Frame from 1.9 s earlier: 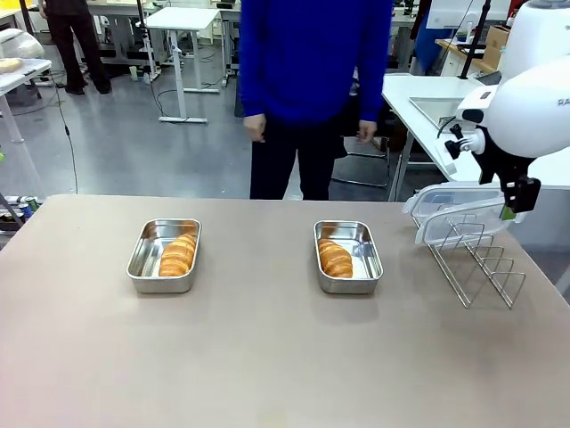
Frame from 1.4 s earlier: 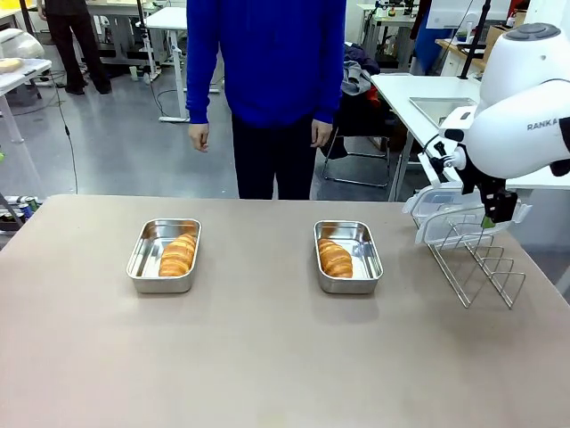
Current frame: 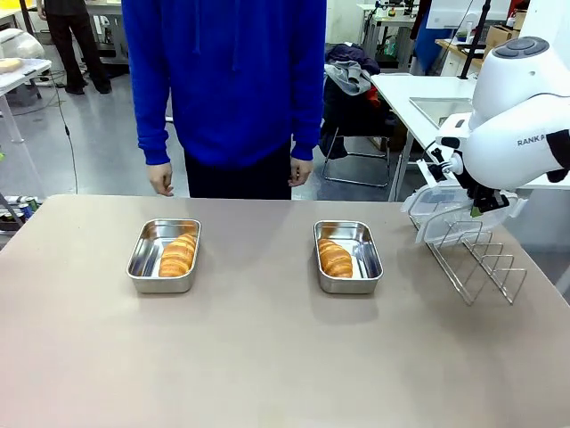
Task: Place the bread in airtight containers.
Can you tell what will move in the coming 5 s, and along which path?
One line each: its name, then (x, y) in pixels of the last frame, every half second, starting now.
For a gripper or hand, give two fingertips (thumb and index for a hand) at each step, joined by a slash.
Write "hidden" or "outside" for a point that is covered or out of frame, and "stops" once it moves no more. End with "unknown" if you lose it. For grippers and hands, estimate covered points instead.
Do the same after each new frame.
clear plastic lid: (468, 219) (477, 201) (478, 158) (446, 131) (403, 140) (378, 146) (379, 146) (379, 146) (379, 146) (374, 143) (368, 138)
human hand on the left: (171, 191)/(168, 195) (175, 193)/(172, 197) (185, 193)/(181, 198) (196, 189)/(193, 194) (229, 181)/(225, 187) (274, 161)/(272, 172) (325, 145)/(327, 163) (345, 155)/(346, 172) (345, 154)/(346, 172) (337, 151)/(338, 169) (328, 146)/(330, 164)
human hand on the right: (292, 180)/(293, 185) (295, 188)/(295, 194) (301, 192)/(302, 198) (307, 184)/(309, 189) (325, 166)/(330, 170) (361, 142)/(369, 146) (399, 123)/(409, 129) (397, 123)/(409, 130) (397, 124)/(408, 130) (394, 123)/(407, 128) (391, 122)/(406, 126)
robot's right gripper: (473, 210)/(476, 215) (483, 196)/(486, 201) (515, 140)/(518, 147) (468, 114)/(471, 122) (399, 133)/(403, 140) (399, 134)/(402, 141) (399, 134)/(403, 141) (399, 134)/(403, 141) (399, 134)/(403, 141) (399, 124)/(408, 144) (462, 54)/(474, 106)

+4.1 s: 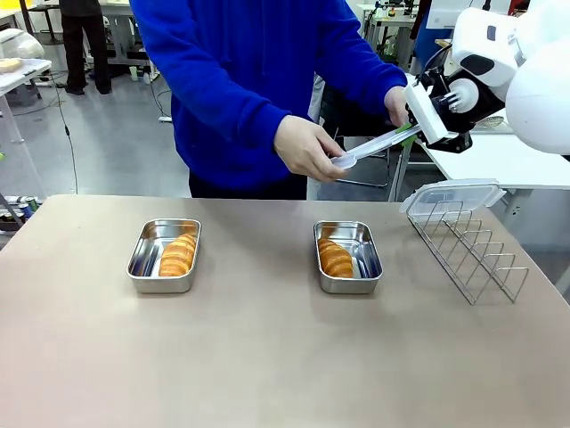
clear plastic lid: (379, 146) (372, 142) (366, 137) (335, 132) (316, 144) (310, 166) (276, 192) (198, 224) (166, 241) (164, 248) (164, 248)
human hand on the left: (345, 154)/(346, 172) (335, 150)/(337, 168) (326, 145)/(328, 163) (297, 130)/(296, 149) (285, 136)/(279, 154) (285, 158)/(277, 175) (254, 184)/(241, 200) (174, 215)/(154, 230) (142, 234)/(122, 246) (141, 243)/(126, 251) (171, 214)/(159, 233)
human hand on the right: (396, 124)/(408, 130) (393, 123)/(407, 128) (391, 122)/(405, 125) (363, 123)/(376, 130) (345, 137)/(358, 147) (337, 160)/(353, 171) (303, 186)/(320, 200) (228, 217)/(244, 235) (196, 234)/(209, 251) (193, 241)/(202, 255) (172, 244)/(170, 267)
robot's right gripper: (398, 130)/(406, 145) (403, 112)/(416, 143) (489, 40)/(498, 96) outside outside stops

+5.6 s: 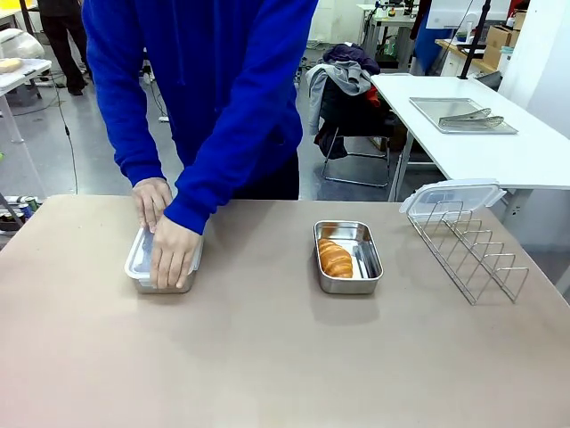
human hand on the left: (169, 212)/(155, 229) (172, 196)/(164, 209) (174, 180)/(173, 189) (190, 185)/(185, 190) (193, 194)/(189, 198) (200, 194)/(195, 198) (202, 194)/(198, 198) stops
human hand on the right: (156, 259)/(154, 284) (220, 225)/(219, 241) (285, 191)/(284, 198) (299, 190)/(300, 197) (310, 186)/(309, 191) (311, 188)/(310, 194) (314, 189)/(312, 195) stops
robot's right gripper: outside outside outside outside outside (485, 121)/(494, 157) (471, 136)/(482, 170) (467, 154)/(479, 185) (459, 168)/(471, 196) (453, 185)/(454, 188) (454, 181)/(459, 191)

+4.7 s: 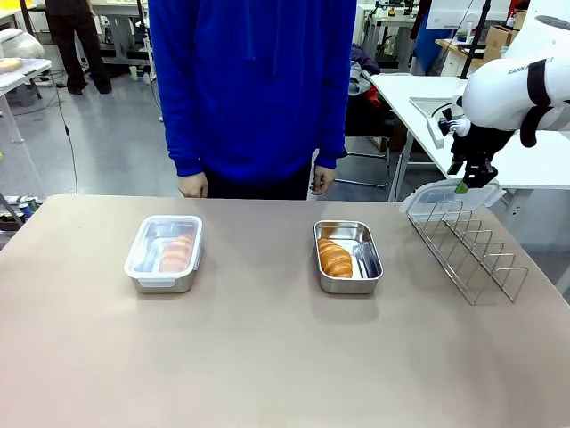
clear plastic lid: (452, 200) (450, 195) (460, 181) (481, 141) (427, 124) (382, 122) (377, 126) (377, 126) (375, 126) (369, 127) (362, 128)
human hand on the left: (206, 194)/(201, 198) (204, 194)/(199, 198) (206, 194)/(201, 198) (206, 194)/(202, 198) (214, 190)/(211, 195) (255, 169)/(257, 177) (330, 125)/(333, 148) (347, 134)/(347, 149) (344, 133)/(344, 150) (334, 132)/(337, 154) (324, 130)/(329, 157)
human hand on the right: (316, 188)/(314, 193) (315, 189)/(313, 194) (315, 188)/(314, 194) (317, 189)/(315, 195) (323, 185)/(320, 190) (341, 160)/(331, 164) (397, 106)/(399, 129) (395, 108)/(394, 125) (392, 110)/(392, 126) (386, 114)/(385, 128) (380, 119)/(377, 131)
robot's right gripper: (454, 183)/(456, 188) (455, 184)/(458, 189) (462, 173)/(464, 178) (509, 123)/(512, 129) (444, 112)/(448, 119) (404, 110)/(407, 117) (397, 112)/(400, 119) (398, 112)/(402, 120) (396, 103)/(406, 124) outside/(460, 56) outside

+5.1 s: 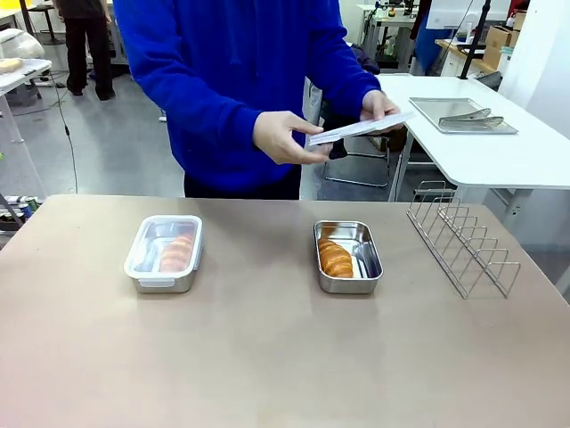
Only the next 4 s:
clear plastic lid: (361, 128) (350, 175) (349, 212) (348, 250) stops
human hand on the left: (322, 130)/(328, 158) (323, 169)/(315, 189) (322, 209)/(312, 224) (322, 249)/(309, 259) (337, 251)/(329, 268) (329, 234)/(328, 249) (261, 202)/(257, 211) (185, 183)/(181, 189) (192, 193)/(187, 198)
human hand on the right: (379, 119)/(376, 131) (361, 164)/(370, 173) (366, 201)/(376, 211) (371, 237)/(383, 249) (352, 228)/(364, 245) (326, 210)/(336, 225) (319, 193)/(326, 203) (314, 183)/(316, 189) (310, 187)/(311, 193)

